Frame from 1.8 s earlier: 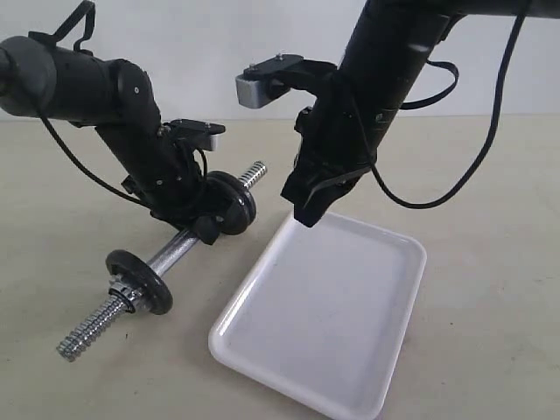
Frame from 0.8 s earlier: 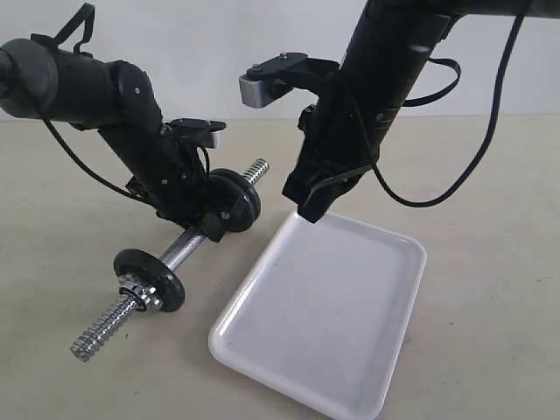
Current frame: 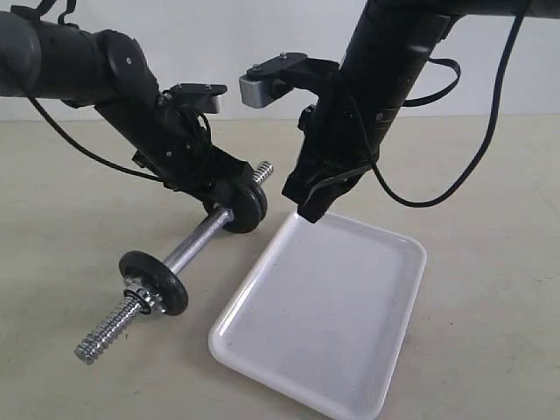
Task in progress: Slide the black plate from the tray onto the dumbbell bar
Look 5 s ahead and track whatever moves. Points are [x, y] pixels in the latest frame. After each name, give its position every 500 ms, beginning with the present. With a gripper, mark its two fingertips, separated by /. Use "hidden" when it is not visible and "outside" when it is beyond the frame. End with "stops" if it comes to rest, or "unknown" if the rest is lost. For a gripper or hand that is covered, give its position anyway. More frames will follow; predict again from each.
robot's left gripper: [216, 202]/[236, 207] [215, 204]/[236, 209] [210, 220]/[230, 225] [173, 188]/[195, 195] [130, 154]/[133, 155] [10, 169]/[14, 170] outside outside outside outside outside
robot's right gripper: [305, 218]/[305, 218] [305, 217]/[305, 217] [306, 217]/[306, 217] [307, 214]/[307, 213] [328, 213]/[328, 213] outside outside outside outside outside outside

